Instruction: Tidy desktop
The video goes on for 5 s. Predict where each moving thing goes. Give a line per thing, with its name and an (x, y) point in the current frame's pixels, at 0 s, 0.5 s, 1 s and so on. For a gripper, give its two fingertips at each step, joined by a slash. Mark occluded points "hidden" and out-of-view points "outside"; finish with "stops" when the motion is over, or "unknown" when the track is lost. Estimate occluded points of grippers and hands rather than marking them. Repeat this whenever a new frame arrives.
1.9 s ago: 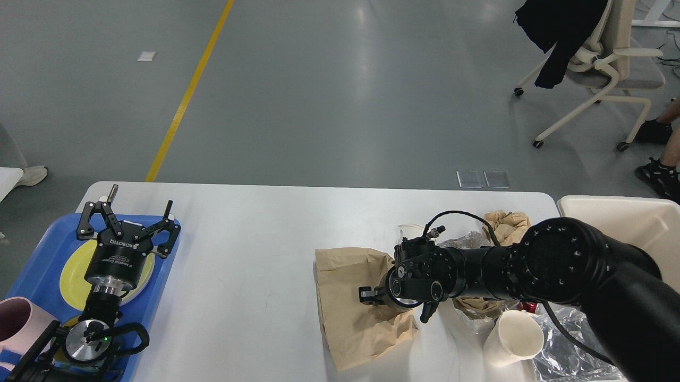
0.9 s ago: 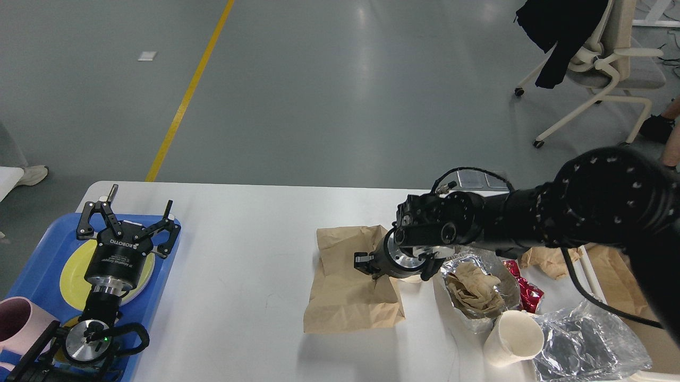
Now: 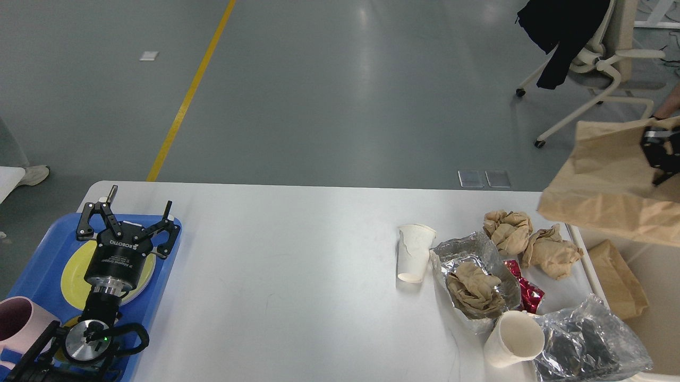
brown paper bag: (622, 183) (668, 265) (651, 297) (649, 301) (643, 314) (641, 320) stops
robot's right gripper: (660, 179)/(660, 179) outside outside (657, 325)/(679, 336) (651, 315)/outside outside (627, 211)/outside (558, 232)/(627, 225) (565, 254)/(635, 249) (461, 300)/(510, 300) (462, 336)/(507, 331)

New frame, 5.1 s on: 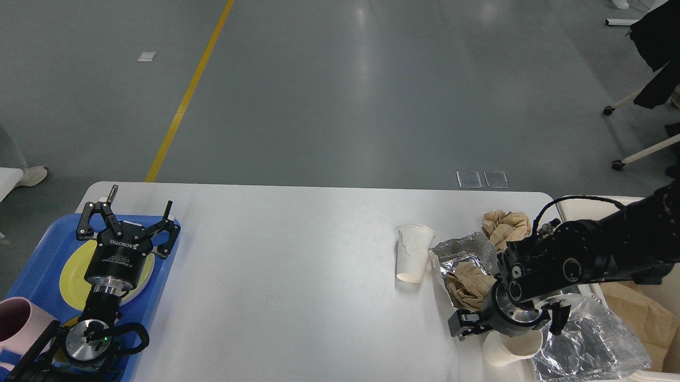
white paper cup: (513, 338) (532, 326) (566, 303) (599, 281) (650, 268) (674, 270) hidden hidden hidden hidden hidden
robot's right gripper: (465, 338)/(508, 333) (486, 350)/(487, 350) (488, 354)/(488, 354) (557, 290)/(557, 290) (622, 246)/(622, 246) outside (646, 317)/(646, 317) (631, 313)/(667, 331) (630, 308)/outside (672, 283)/outside (613, 239)/outside

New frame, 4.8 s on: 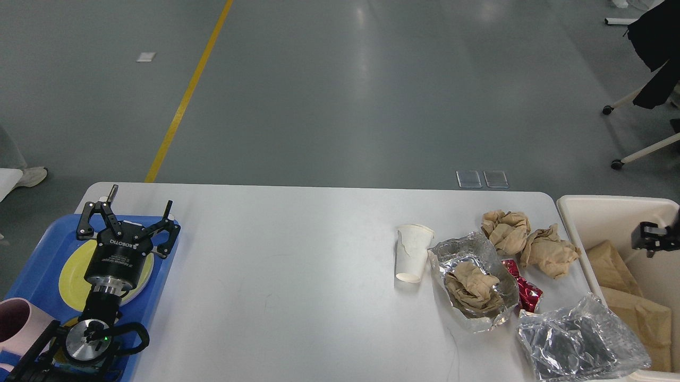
crinkled silver foil sheet: (580, 341) (580, 341) (580, 341) (580, 341) (582, 343) (579, 342) (594, 340) (633, 279) (666, 259) (665, 284) (657, 315)
robot's right gripper: (654, 251)/outside (575, 256)/(642, 245) (534, 297)/(589, 287) (496, 349)/(538, 338) (522, 359)/(525, 359) (526, 362)/(526, 362) (537, 360)/(537, 360) (605, 284)/(605, 284) (650, 264)/(650, 264) outside (646, 320)/(646, 320)

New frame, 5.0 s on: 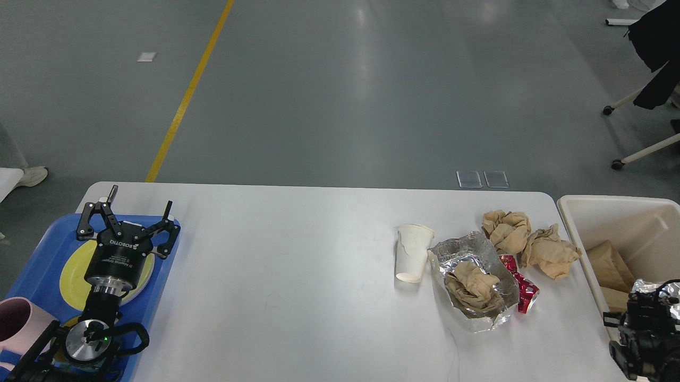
crinkled silver foil sheet: (657, 315) hidden hidden (641, 344) stops
robot's right gripper: (646, 320)/(646, 320) (623, 319)/(672, 323) (622, 315)/(675, 321) (644, 308)/outside (628, 267)/outside (558, 257)/(628, 250) (533, 239)/(600, 230) (464, 267)/(513, 254) (410, 294)/(449, 282) (420, 304)/(450, 294) (439, 303)/(439, 303)

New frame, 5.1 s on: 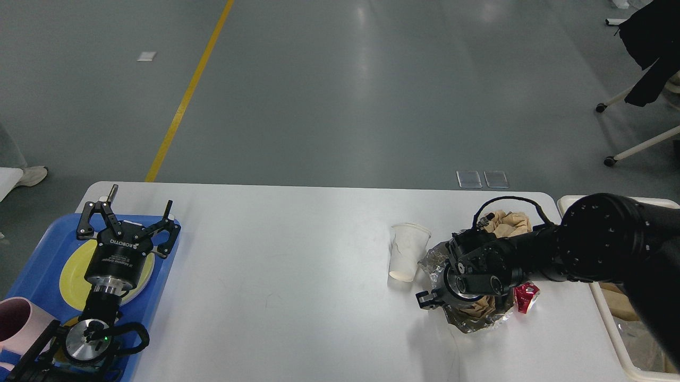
foil tray with crumpled brown paper: (469, 285) (468, 283) (481, 290) (525, 260) (573, 245) (649, 245) (668, 284) (663, 306) (654, 317) (646, 332) (641, 338)
dented white paper cup: (407, 251) (407, 253) (418, 256) stops
robot's right gripper: (440, 304)/(440, 304) (441, 307)/(441, 307) (450, 309)/(450, 309) (488, 268)/(488, 268) (521, 244)/(521, 244) (627, 239)/(627, 239) (647, 284)/(647, 284) (636, 308)/(636, 308) (612, 300)/(662, 315) (615, 296)/(665, 311) (617, 296)/(667, 310)

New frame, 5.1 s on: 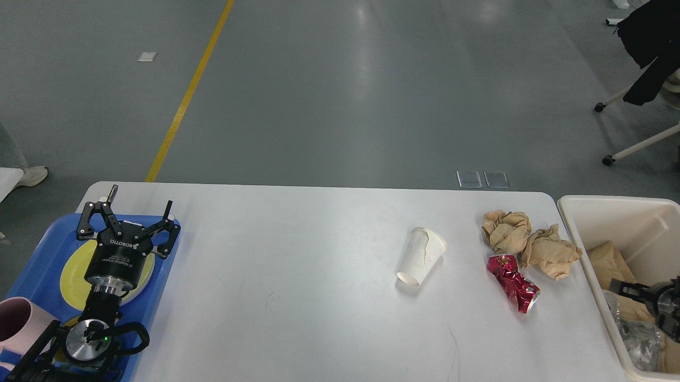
dented white paper cup: (421, 257) (421, 257) (421, 257) (421, 257) (421, 257) (420, 257) (412, 254) (414, 254) (425, 252) (466, 229) (565, 218)
robot's right gripper: (636, 289)/outside (623, 237)/outside (523, 229)/(587, 216) (484, 226)/(540, 220) (401, 237)/(440, 246) (400, 243)/(435, 256) (396, 252)/(429, 266) (403, 257)/(422, 265) (420, 259)/(420, 259) (477, 234)/(477, 234) (572, 236)/(572, 236)

